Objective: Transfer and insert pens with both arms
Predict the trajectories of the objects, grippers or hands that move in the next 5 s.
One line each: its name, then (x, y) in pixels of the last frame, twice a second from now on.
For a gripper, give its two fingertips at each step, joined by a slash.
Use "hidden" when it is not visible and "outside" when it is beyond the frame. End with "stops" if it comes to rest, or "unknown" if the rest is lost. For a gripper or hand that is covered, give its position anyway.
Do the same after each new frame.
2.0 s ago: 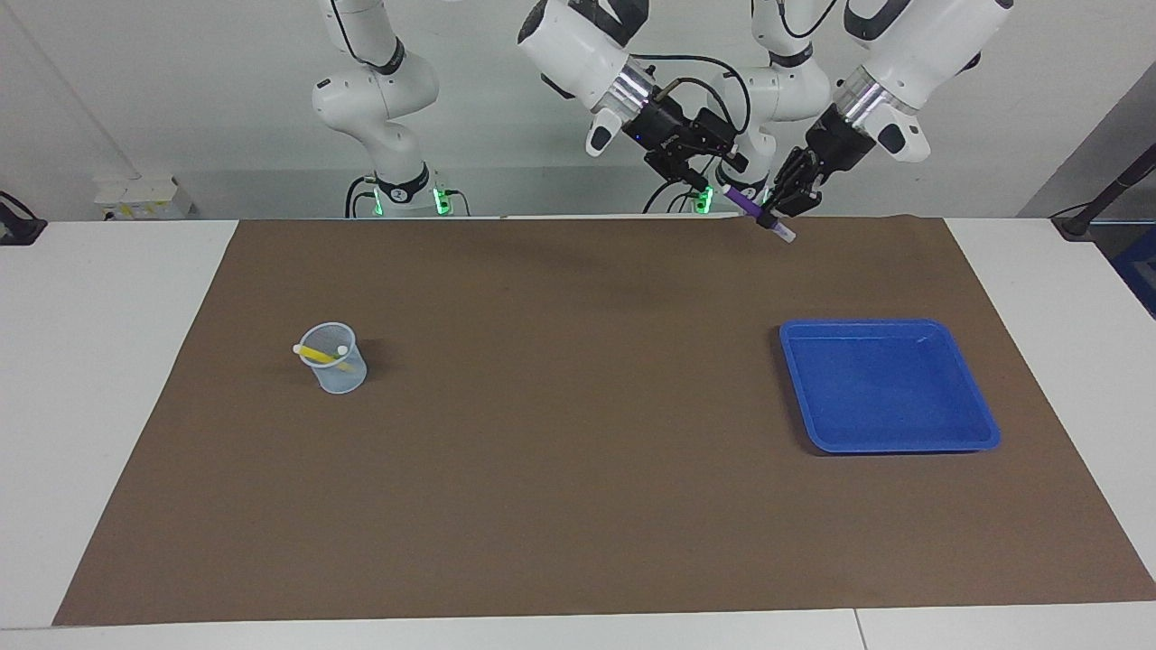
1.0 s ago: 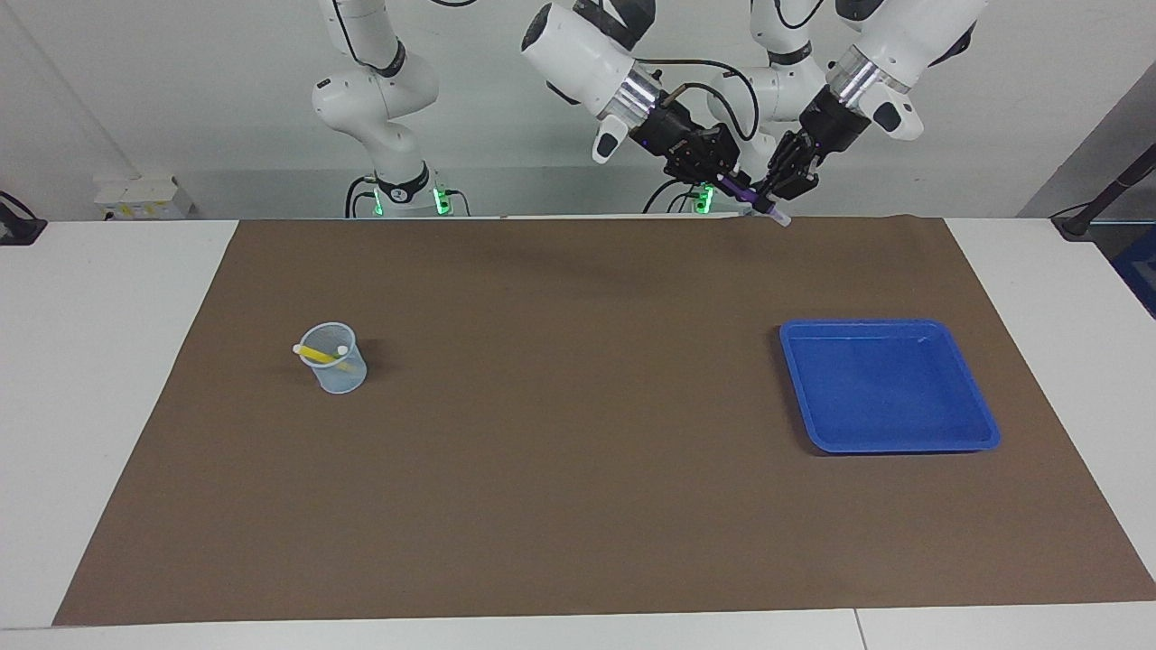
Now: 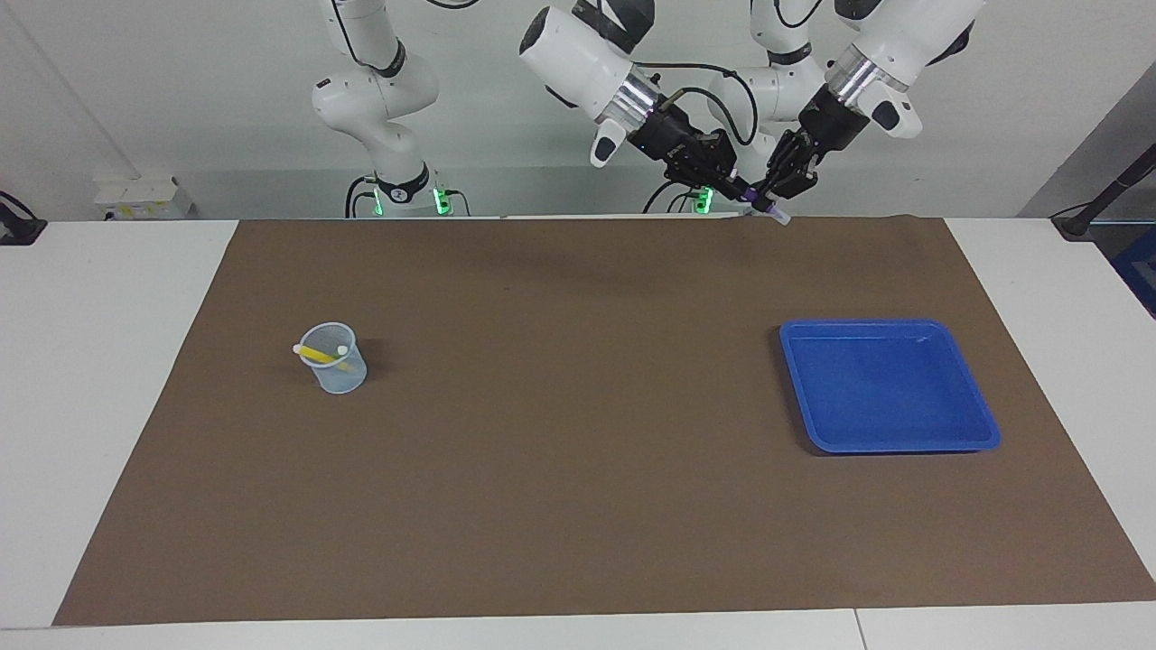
purple pen: (755, 199) (755, 199) (725, 215) (623, 264) (491, 291) (390, 311) (327, 328) (321, 340) (327, 347) stops
robot's left gripper: (758, 208)/(757, 202) (761, 211)/(758, 198) (771, 212)/(762, 182) (806, 211)/(811, 191) (848, 210)/(881, 198) (895, 203)/(946, 192) (915, 210)/(971, 197) (916, 215)/(974, 205) (893, 244)/(952, 237) (872, 255)/(933, 250) (873, 247)/(935, 244)
robot's right gripper: (739, 195)/(746, 191) (739, 196)/(746, 192) (717, 215)/(726, 212) (617, 266)/(627, 263) (484, 297)/(493, 292) (373, 310)/(381, 302) (309, 327)/(316, 319) (320, 336)/(327, 328) (314, 338)/(329, 323) (311, 346)/(353, 308) (321, 337)/(368, 304)

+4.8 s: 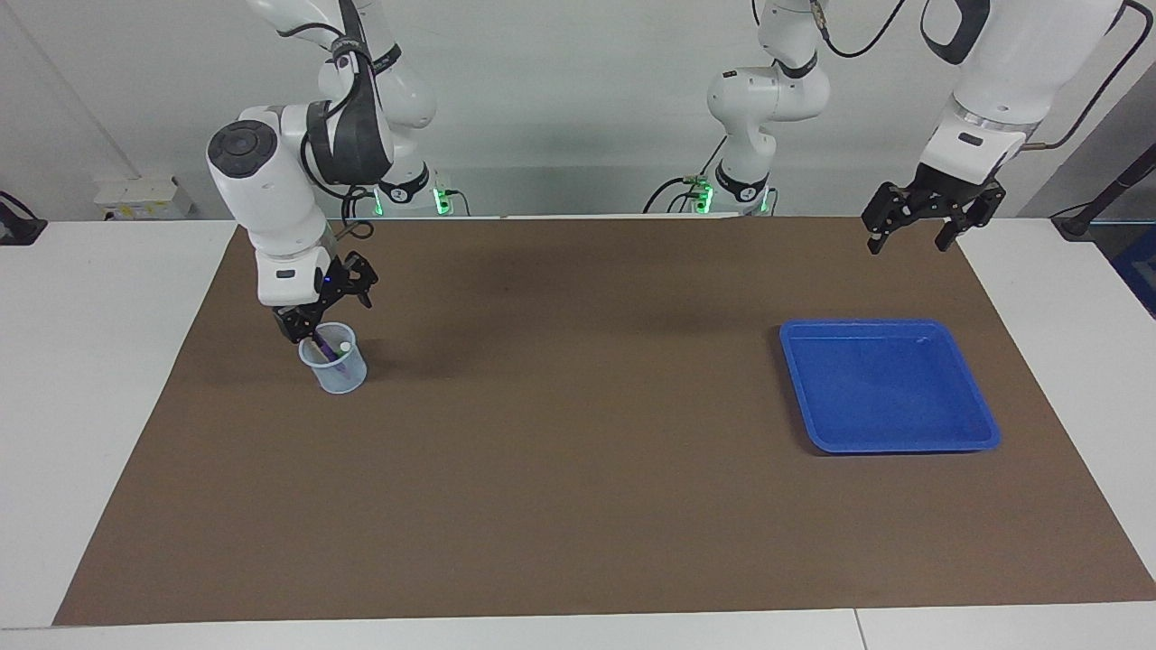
robot's right gripper: (320, 342)/(365, 307) (317, 335)/(365, 303) (313, 310)/(367, 282) (316, 281)/(376, 257) (307, 277)/(369, 254) (290, 292)/(355, 270) (288, 291)/(353, 270) (289, 291)/(355, 269) (282, 291)/(348, 269) (275, 289)/(341, 269) (246, 270)/(315, 257)

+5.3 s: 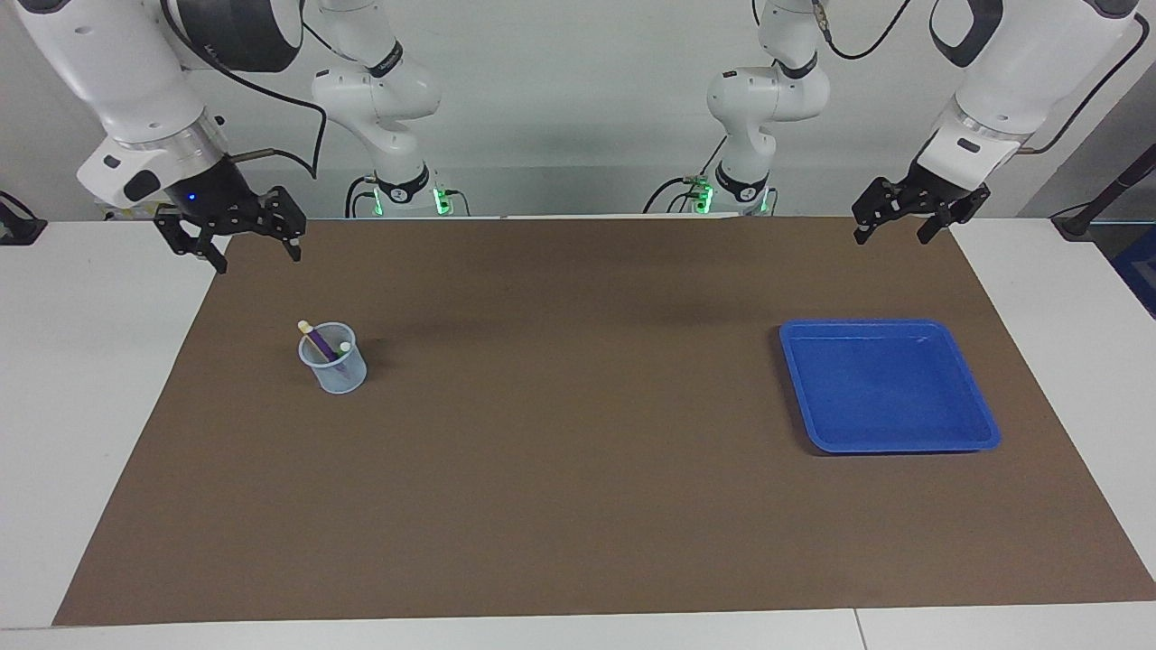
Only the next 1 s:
robot's right gripper: (227, 268)/(296, 257) (234, 267)/(303, 255) (262, 267)/(331, 253)

